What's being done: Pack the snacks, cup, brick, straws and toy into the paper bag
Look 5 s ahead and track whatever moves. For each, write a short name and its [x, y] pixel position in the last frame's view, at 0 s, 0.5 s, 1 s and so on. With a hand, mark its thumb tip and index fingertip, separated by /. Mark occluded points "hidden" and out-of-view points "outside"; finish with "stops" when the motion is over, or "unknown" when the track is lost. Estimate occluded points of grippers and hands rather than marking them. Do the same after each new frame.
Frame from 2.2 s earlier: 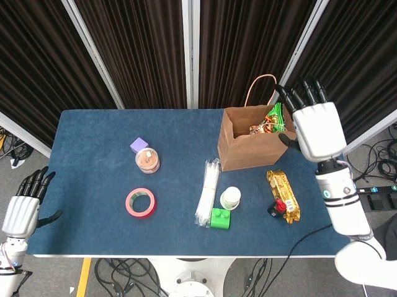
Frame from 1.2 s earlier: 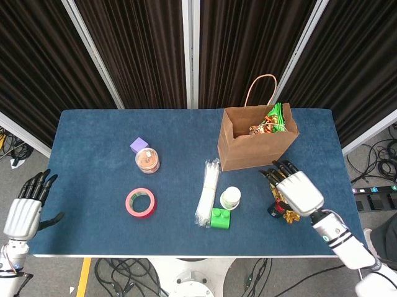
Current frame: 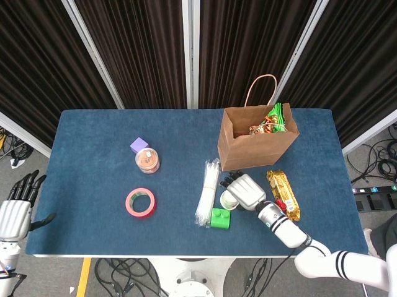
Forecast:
white paper cup: [230, 198] [232, 197] [227, 178] [232, 120] [255, 107] [248, 119] [241, 127] stops
left robot hand: [55, 214]/[46, 176] [55, 215]/[46, 177] [57, 214]/[48, 176] [56, 212]/[47, 174] [56, 213]/[47, 175] [57, 213]/[47, 175] [57, 213]/[48, 175] [60, 213]/[51, 175] [62, 214]/[55, 176] [61, 215]/[54, 177] [59, 216]/[50, 178]
right robot hand: [234, 205]/[221, 183] [236, 205]/[224, 185] [229, 189]/[216, 167] [235, 139]/[230, 111] [258, 125]/[255, 96] [252, 130]/[250, 103] [257, 131]/[254, 95] [265, 126]/[263, 85] [263, 173]/[257, 138] [246, 213]/[232, 184] [232, 225]/[218, 199]

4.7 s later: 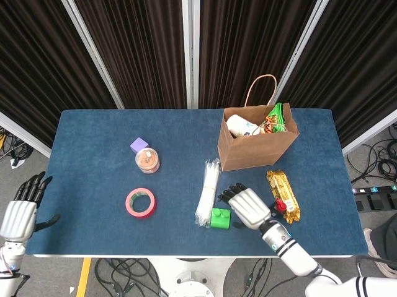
green toy brick: [220, 218] [220, 218] [220, 219] [220, 218] [220, 207] [223, 173] [242, 122] [257, 102] [258, 108] [254, 116] [251, 121]
left robot hand: [60, 215]/[52, 178] [57, 216]/[48, 178] [53, 216]/[44, 178] [51, 217]/[41, 179] [52, 217]/[42, 179] [54, 217]/[45, 179] [56, 217]/[47, 179] [57, 217]/[48, 179] [58, 217]/[49, 178] stops
right robot hand: [234, 224]/[218, 197] [231, 226]/[218, 201] [228, 229]/[217, 204] [225, 230]/[214, 205] [225, 219]/[215, 193] [227, 187]/[219, 160] [246, 138]/[241, 108] [261, 119]/[260, 86] [261, 124]/[262, 90] [263, 123]/[268, 85] [278, 114]/[289, 70]

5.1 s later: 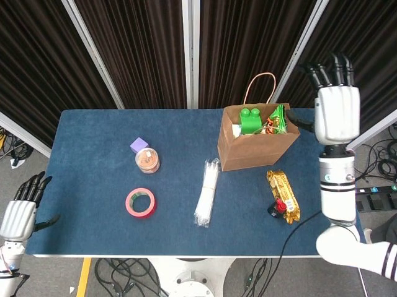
bundle of wrapped straws: [207, 193] [207, 193] [207, 193] [207, 193] [207, 193] [207, 193] [209, 194] [207, 193] [194, 183] [196, 156] [227, 127]
left robot hand: [60, 215]/[52, 178] [65, 217]/[59, 178] [66, 218]/[60, 179] [60, 218]/[51, 179] [58, 217]/[50, 179] [54, 218]/[45, 181] stops
right robot hand: [287, 112]/[299, 67] [318, 161]/[323, 123] [292, 199]/[279, 171] [241, 206]/[220, 185] [222, 201]/[199, 186] [219, 204]/[196, 187] [216, 202]/[197, 187] [211, 200]/[194, 186] [200, 192]/[179, 177] [198, 174]/[175, 153] [224, 147]/[205, 121]

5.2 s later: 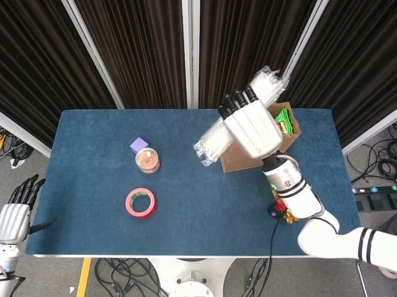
bundle of wrapped straws: [241, 116] [265, 105] [263, 106] [261, 112] [261, 117] [257, 118] [258, 119] [252, 117] [253, 126] stops
right robot hand: [236, 136]/[219, 109] [261, 124]/[253, 94] [261, 123]/[258, 95] [258, 125]/[258, 101] [256, 129]/[259, 106] [250, 129]/[254, 107] [249, 130]/[254, 109] [241, 126]/[247, 92] [243, 118]/[251, 76] [290, 146]/[298, 109] [329, 197]/[332, 166]

